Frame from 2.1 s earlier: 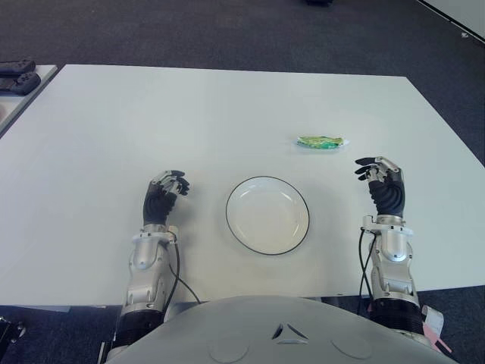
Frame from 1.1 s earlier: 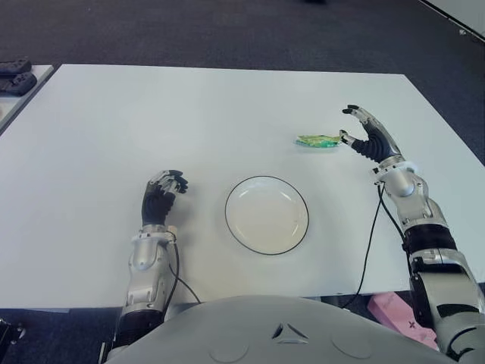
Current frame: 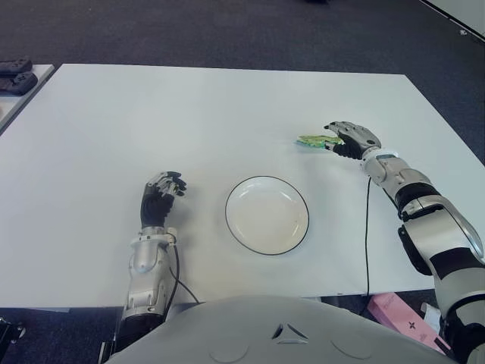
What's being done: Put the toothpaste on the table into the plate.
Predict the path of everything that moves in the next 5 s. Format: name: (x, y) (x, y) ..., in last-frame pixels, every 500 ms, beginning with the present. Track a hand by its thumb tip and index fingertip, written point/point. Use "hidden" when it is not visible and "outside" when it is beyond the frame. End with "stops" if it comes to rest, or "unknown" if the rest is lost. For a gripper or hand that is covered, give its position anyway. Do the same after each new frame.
left robot hand: (176, 189)/(181, 174) (173, 191)/(179, 177) (172, 192)/(178, 179) (169, 195)/(175, 181) stops
right robot hand: (326, 143)/(324, 127) (321, 152)/(323, 138) (319, 151)/(320, 137) (317, 152)/(319, 137) (315, 151)/(317, 137) (313, 149)/(314, 136) (311, 149)/(312, 136) (314, 155)/(313, 140) (314, 157)/(310, 142) (313, 154)/(309, 140) (312, 147)/(309, 133)

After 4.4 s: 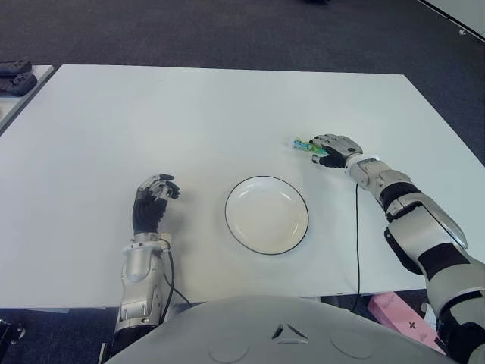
green toothpaste tube: (315, 149) (316, 149) (316, 149) (316, 149) (318, 149) (319, 150) (319, 151) (319, 152) (321, 152) (324, 152) (330, 153)
left robot hand: (168, 191)/(174, 177) (168, 192)/(174, 178) (167, 193)/(173, 179) (166, 193)/(172, 180) (165, 193)/(171, 180) (163, 195)/(169, 182) (158, 198)/(164, 184) (154, 199)/(161, 185) stops
right robot hand: (313, 155)/(309, 141) (312, 148)/(309, 134) (312, 141)/(309, 127) (310, 135)/(308, 120) (307, 136)/(306, 122) (304, 145)/(303, 131) (302, 153)/(302, 139) (302, 157)/(302, 143) (304, 158)/(304, 144) (309, 158)/(307, 145) (314, 154)/(310, 145)

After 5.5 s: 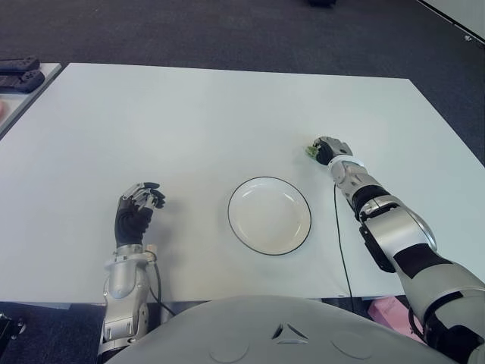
green toothpaste tube: (328, 157) (323, 154) (312, 140) (300, 147) (295, 151) stops
left robot hand: (154, 199)/(160, 185) (156, 196)/(162, 182) (158, 194)/(164, 180) (158, 194)/(164, 180) (158, 194)/(163, 180) (162, 193)/(168, 179) stops
right robot hand: (317, 152)/(313, 146) (313, 144)/(309, 140) (303, 127)/(296, 124) (283, 126)/(274, 125) (268, 133)/(258, 134) (258, 163)/(248, 165) (263, 157)/(254, 156) (272, 137)/(264, 124) (273, 129)/(266, 108) (273, 130)/(268, 111) (272, 141)/(268, 125)

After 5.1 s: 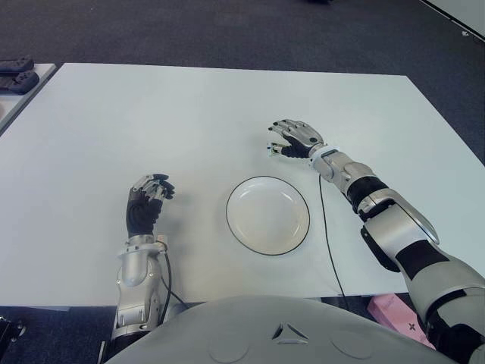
green toothpaste tube: (295, 151) (295, 151) (297, 151) (301, 155) (301, 155) (301, 155) (301, 154) (304, 151) (306, 157) (304, 158) (297, 155)
right robot hand: (271, 145)/(268, 129) (274, 151)/(270, 135) (277, 157)/(274, 141) (280, 160)/(279, 145) (280, 160)/(279, 145) (280, 159)/(280, 144) (282, 157)/(281, 143) (289, 152)/(285, 143) (292, 149)/(287, 145) (292, 146)/(286, 144) (284, 138)/(278, 138)

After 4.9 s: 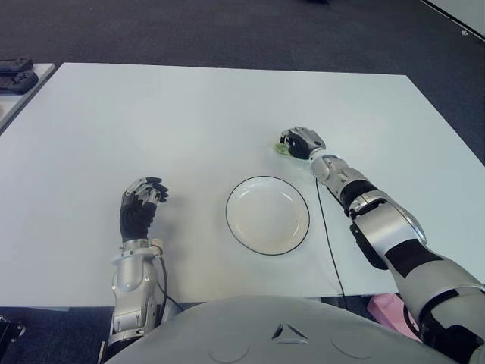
green toothpaste tube: (299, 155) (290, 156) (288, 158) stops
right robot hand: (286, 141)/(280, 141) (275, 132)/(267, 130) (269, 140)/(259, 139) (266, 153)/(256, 152) (268, 153)/(258, 150) (273, 144)/(265, 139) (272, 138)/(269, 118) (274, 134)/(275, 118) (275, 140)/(277, 127) (275, 147)/(277, 135) (274, 150)/(276, 138)

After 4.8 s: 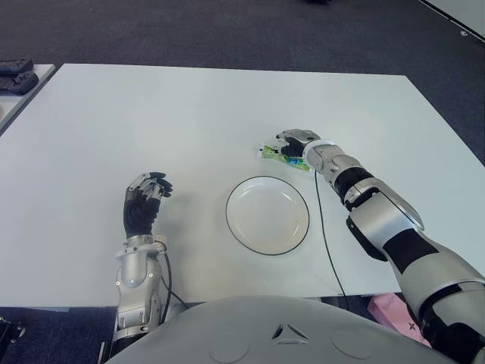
right robot hand: (274, 148)/(277, 136) (274, 153)/(276, 140) (274, 156)/(276, 143) (274, 158)/(278, 145) (274, 161)/(281, 144) (274, 163)/(284, 143) (277, 167)/(284, 138) (285, 167)/(286, 133) (293, 159)/(291, 122) (301, 145)/(298, 108) (305, 137)/(302, 99)

